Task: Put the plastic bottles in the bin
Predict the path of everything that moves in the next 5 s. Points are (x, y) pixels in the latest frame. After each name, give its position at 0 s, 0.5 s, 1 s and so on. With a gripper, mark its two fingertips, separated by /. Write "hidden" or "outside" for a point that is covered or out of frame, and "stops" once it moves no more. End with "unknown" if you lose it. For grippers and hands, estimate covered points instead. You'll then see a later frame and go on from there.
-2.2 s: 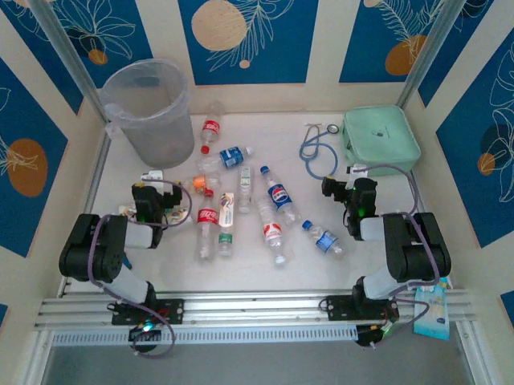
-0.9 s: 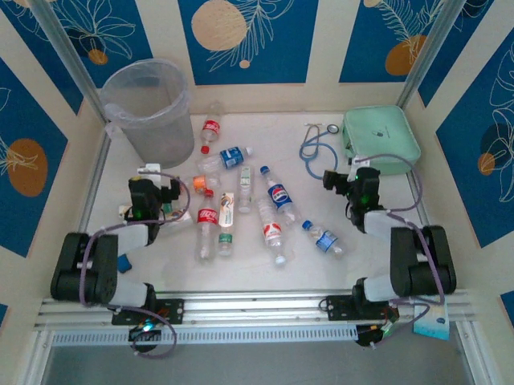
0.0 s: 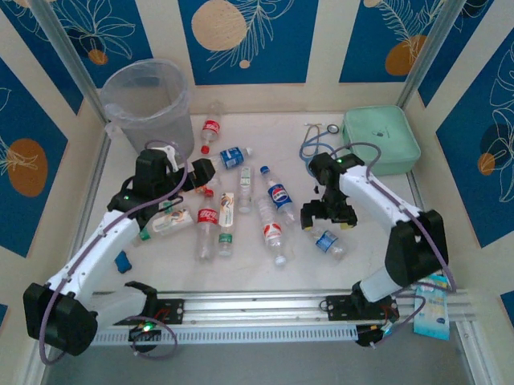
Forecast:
small water bottle with blue cap: (324, 239) (325, 240) (326, 237) (325, 226) (316, 202) (305, 188) (295, 182) (259, 147) (183, 81) (176, 96) (169, 110)
robot's left gripper: (189, 176)/(211, 167) (188, 177)/(211, 168) (195, 175)/(215, 164) (204, 175)/(221, 163) (257, 180)/(275, 179) (289, 192)/(305, 197) (294, 191)/(303, 194) (257, 158)/(266, 160) (166, 76)/(176, 74) (151, 95)/(160, 93) (160, 131)/(168, 131)
robot's right gripper: (311, 229)/(342, 227) (311, 236)/(340, 233) (313, 226)/(339, 230) (318, 221)/(332, 225) (316, 178)/(324, 186) (303, 170)/(307, 179) (300, 170)/(305, 178) (319, 162)/(329, 180) (309, 192)/(326, 206) (317, 197)/(340, 207) (314, 185)/(340, 194)

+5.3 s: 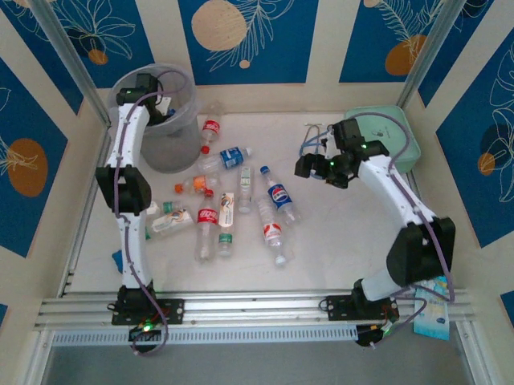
Pepsi bottle with blue cap: (279, 196) (279, 196) (279, 196) (286, 172) (274, 160) (266, 161) (255, 141) (243, 116) (182, 82) (143, 64) (156, 86)
robot's left gripper: (158, 135)/(176, 135) (140, 109)/(169, 109) (126, 110)/(159, 108) (191, 151)/(219, 151) (232, 142)/(257, 138) (250, 141)/(264, 138) (249, 140)/(261, 137) (232, 94)/(244, 93) (173, 54)/(191, 55) (108, 41)/(125, 39) (147, 75)/(160, 75)
robot's right gripper: (300, 174)/(326, 181) (282, 198)/(306, 198) (283, 214)/(305, 213) (295, 203)/(309, 204) (280, 189)/(290, 190) (271, 191)/(281, 191) (268, 188)/(288, 186) (302, 181)/(326, 184) (325, 187)/(348, 197) (318, 188)/(343, 195) (311, 189)/(337, 192)

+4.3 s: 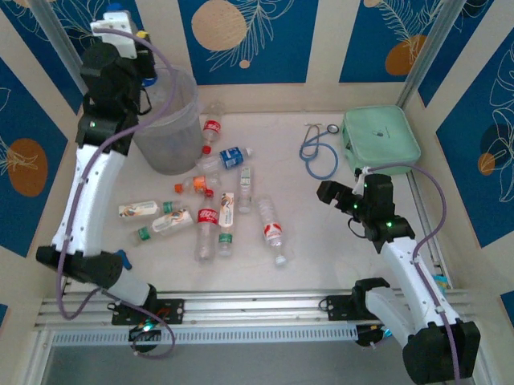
Pepsi bottle with blue cap: (139, 60) (150, 71) (165, 108) (170, 129) (170, 135) hidden hidden (170, 135) stops
clear bottle with red-white label and white cap: (271, 230) (271, 230) (271, 230) (271, 230) (271, 230) (271, 230) (271, 230) (282, 224) (274, 200) (262, 194) (253, 195)
robot's left gripper: (120, 36)/(138, 35) (132, 50)/(147, 49) (162, 97)/(173, 98) (169, 114)/(182, 115) (156, 102)/(184, 103) (118, 61)/(155, 61) (173, 131)/(204, 132) (213, 184)/(238, 181) (224, 175)/(246, 173) (236, 172)/(254, 170) (244, 170)/(253, 168)
robot's right gripper: (323, 187)/(347, 196) (313, 188)/(338, 192) (308, 188)/(334, 189) (304, 191)/(331, 190) (294, 201)/(320, 198) (272, 240)/(295, 229) (268, 238)/(290, 230) (277, 227)/(292, 224) (279, 198)/(291, 197) (257, 205)/(265, 199) (252, 206)/(262, 198)

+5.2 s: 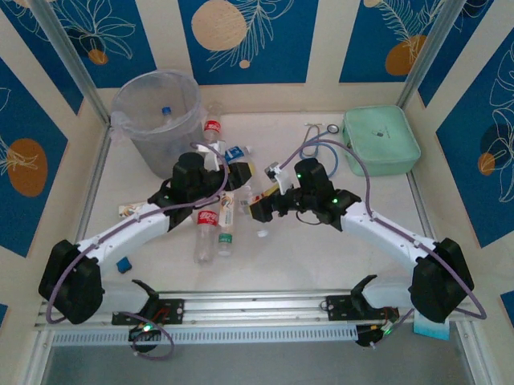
clear bottle with red-white label and white cap: (251, 193) (207, 121) (179, 102) (168, 104) (170, 117) (176, 121) stops
small clear bottle with white label: (245, 188) (245, 188) (245, 188) (245, 188) (245, 188) (245, 188) (245, 188) (245, 188) (245, 188) (246, 188) (258, 186)
robot's left gripper: (242, 168)/(252, 167) (191, 94)/(202, 93) (119, 39)/(132, 34) (142, 64)/(154, 61) (166, 106)/(177, 105) (158, 102)/(184, 100) (128, 76)/(162, 74) (182, 144)/(212, 148) (189, 179)/(215, 176) (189, 176)/(215, 173) (194, 175)/(218, 172)
robot's right gripper: (250, 207)/(267, 194) (274, 189)/(296, 182) (278, 195)/(300, 190) (284, 196)/(307, 192) (288, 196)/(312, 194) (293, 195)/(317, 197) (288, 197)/(311, 199) (260, 197)/(278, 198) (243, 197)/(256, 199) (241, 199)/(257, 202) (251, 198)/(260, 199)

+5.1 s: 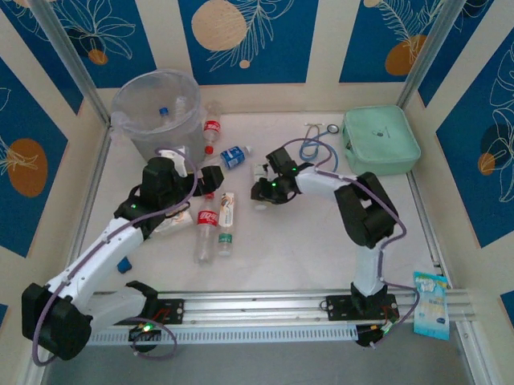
small clear bottle with white label: (260, 185) (264, 176) (254, 175) (245, 164) (179, 84) (168, 76) hidden hidden hidden hidden hidden
robot's left gripper: (196, 175)/(220, 171) (225, 161)/(241, 153) (250, 163)/(260, 159) (249, 156)/(259, 154) (168, 62)/(183, 58) (151, 49)/(167, 45) (176, 103)/(190, 102) (175, 115)/(194, 113) (149, 79)/(179, 80) (161, 118)/(191, 119) (181, 159)/(206, 156)
robot's right gripper: (255, 197)/(264, 199) (260, 196)/(266, 195) (253, 201)/(257, 198) (255, 198)/(270, 193) (274, 195)/(293, 193) (280, 198)/(301, 197) (283, 199)/(305, 198) (284, 200)/(307, 200) (267, 207)/(289, 207) (235, 226)/(249, 225) (225, 236)/(241, 237)

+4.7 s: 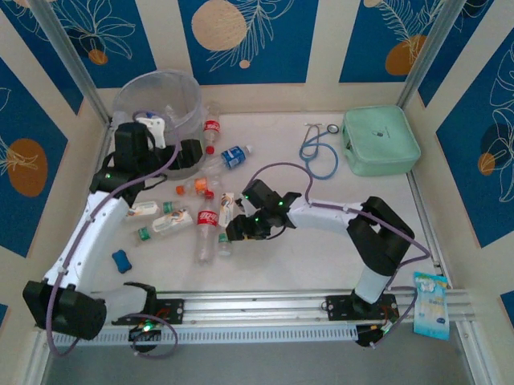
tea bottle with white label and green band: (226, 223) (226, 223) (236, 213) (241, 204) (246, 195) (251, 187) (249, 183) (224, 138) (179, 77) (173, 91) (177, 106)
robot's left gripper: (172, 148)/(199, 145) (183, 168)/(208, 164) (187, 164)/(211, 159) (193, 165)/(216, 158) (209, 172)/(229, 165) (238, 177)/(255, 171) (245, 173)/(254, 170) (229, 128)/(240, 127) (160, 56)/(173, 53) (162, 87)/(175, 84) (173, 105)/(184, 102)
robot's right gripper: (231, 237)/(243, 236) (223, 234)/(238, 236) (237, 226)/(249, 229) (247, 231)/(259, 232) (255, 217)/(263, 217) (251, 216)/(256, 215) (249, 215)/(253, 214) (263, 201)/(277, 198) (271, 203)/(288, 201) (276, 207)/(294, 204) (275, 208)/(294, 207)

